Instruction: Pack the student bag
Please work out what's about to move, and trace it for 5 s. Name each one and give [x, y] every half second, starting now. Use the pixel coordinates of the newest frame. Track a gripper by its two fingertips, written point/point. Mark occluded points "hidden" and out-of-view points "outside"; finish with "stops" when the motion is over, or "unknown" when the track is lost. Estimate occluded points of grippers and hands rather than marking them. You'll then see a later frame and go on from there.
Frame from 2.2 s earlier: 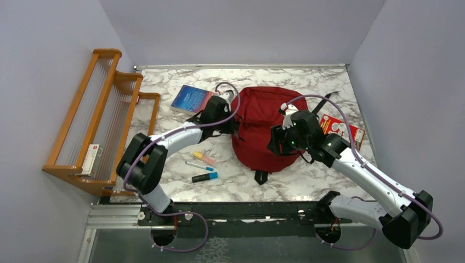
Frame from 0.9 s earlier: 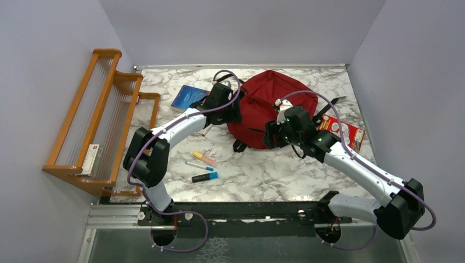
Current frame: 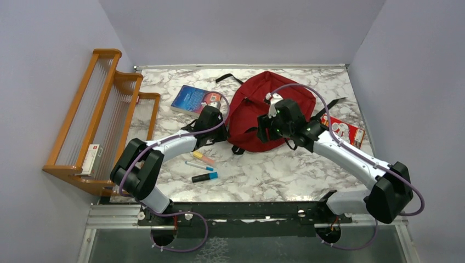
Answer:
robot's left gripper: [228, 136]/[229, 136] [229, 136]/[229, 136] [229, 136]/[229, 136] [230, 136]/[230, 136] [229, 135]/[229, 135] [225, 133]/[225, 133] [226, 128]/[226, 128] [226, 129]/[226, 129] [225, 129]/[231, 129] [224, 129]/[235, 129] [223, 126]/[236, 126]
robot's right gripper: [257, 135]/[269, 130] [236, 131]/[245, 123] [234, 137]/[241, 127] [238, 135]/[239, 134] [240, 122]/[240, 122] [256, 107]/[256, 107] [279, 92]/[279, 92] [293, 89]/[293, 89] [293, 91]/[299, 92] [297, 84]/[307, 87] [274, 111]/[278, 112]

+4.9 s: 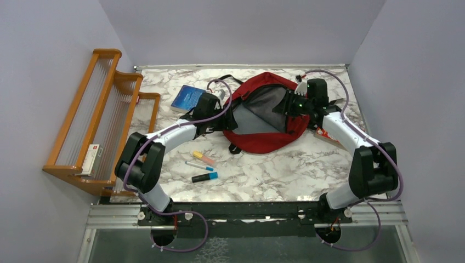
robot's left gripper: [225, 126]/[237, 126] [225, 99]/[241, 100] [250, 113]/[255, 114] [249, 94]/[254, 95] [246, 97]/[252, 98] [241, 80]/[254, 83] [231, 91]/[245, 94] stops
robot's right gripper: [274, 110]/[278, 111] [280, 117]/[284, 117] [282, 121]/[286, 122] [288, 123]/[292, 124] [288, 126]/[294, 127] [295, 104]/[309, 107] [311, 116]/[321, 130] [331, 126]/[335, 142] [331, 132]/[333, 147] [334, 130]/[335, 139] [336, 134]/[336, 134]

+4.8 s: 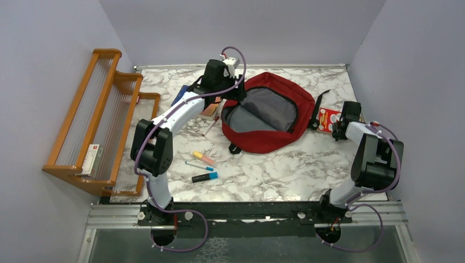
red book: [339, 124] [336, 132] [338, 141] [338, 145] [338, 145] [338, 145] [337, 144] [331, 147] [323, 153] [320, 160] [320, 161]
robot's left gripper: [233, 92]/[246, 95] [237, 91]/[250, 95] [262, 96]/[274, 102] [258, 100]/[269, 106] [252, 99]/[264, 104] [252, 100]/[264, 105] [252, 100]/[263, 105] [252, 101]/[263, 106] [248, 105]/[260, 110] [250, 107]/[262, 111] [278, 122]/[291, 127]
robot's right gripper: [336, 133]/[336, 134] [336, 142]/[336, 143] [342, 149]/[342, 150] [345, 135]/[349, 147] [353, 128]/[361, 141] [358, 132]/[368, 144] [354, 128]/[363, 140] [341, 124]/[349, 130] [312, 121]/[319, 123] [311, 130]/[318, 134] [328, 136]/[337, 148]

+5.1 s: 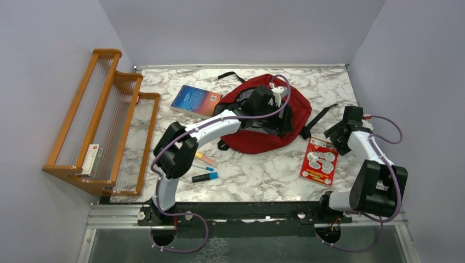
red book: [320, 161] [319, 162] [318, 162] [308, 165] [296, 167] [296, 167] [292, 162] [293, 161] [298, 155] [304, 149] [309, 143]
robot's left gripper: [280, 125]/[292, 129] [285, 132]/[298, 137] [284, 133]/[297, 138] [274, 147]/[287, 150] [269, 154]/[282, 157] [275, 155]/[288, 158] [276, 158]/[288, 160] [278, 158]/[289, 160] [284, 162]/[292, 163] [293, 157]/[295, 157] [299, 144]/[301, 144]
robot's right gripper: [329, 138]/[337, 150] [329, 141]/[340, 156] [330, 143]/[340, 159] [314, 143]/[324, 158] [304, 153]/[314, 167] [306, 158]/[313, 167] [310, 162]/[310, 162] [310, 160]/[310, 160] [312, 158]/[312, 158] [317, 153]/[319, 156] [324, 121]/[335, 132]

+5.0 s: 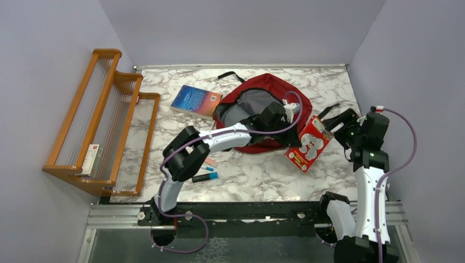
red book: [310, 143] [281, 113] [260, 118] [259, 126] [259, 126] [262, 124] [261, 118] [260, 113] [261, 112] [263, 116] [264, 118]
robot's left gripper: [299, 144]/[301, 145] [264, 111]/[265, 113] [248, 119]/[250, 121] [249, 126]/[250, 128] [249, 125]/[249, 127] [246, 115]/[251, 125] [240, 102]/[250, 126] [246, 104]/[252, 124] [251, 110]/[253, 125] [251, 116]/[251, 119] [252, 117]/[252, 120]
robot's right gripper: [324, 121]/[335, 133] [313, 96]/[322, 95] [291, 96]/[294, 77] [270, 109]/[267, 92] [267, 116]/[266, 108] [269, 115]/[268, 112] [274, 109]/[274, 106] [276, 101]/[275, 98] [281, 100]/[281, 97] [284, 103]/[284, 99] [282, 100]/[284, 86]

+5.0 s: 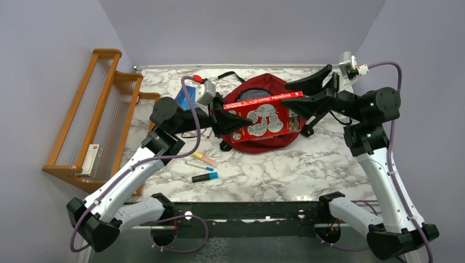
red book: [264, 118] [237, 104] [212, 103] [202, 105] [200, 105] [203, 108] [218, 106] [230, 104] [237, 107] [245, 103] [251, 101]
robot's left gripper: [252, 116]/[253, 119] [233, 101]/[235, 102] [202, 104]/[205, 104] [193, 106]/[196, 106] [193, 107]/[195, 107] [194, 109]/[197, 109] [211, 106]/[213, 105] [222, 106]/[224, 105] [230, 109]/[232, 108] [242, 101]/[243, 99] [254, 95]/[256, 94]
robot's right gripper: [282, 99]/[285, 85] [287, 86]/[300, 77] [268, 100]/[280, 95] [247, 118]/[259, 107] [253, 119]/[262, 109] [259, 115]/[259, 115] [257, 108]/[257, 108] [261, 95]/[261, 95] [260, 95]/[260, 95] stops

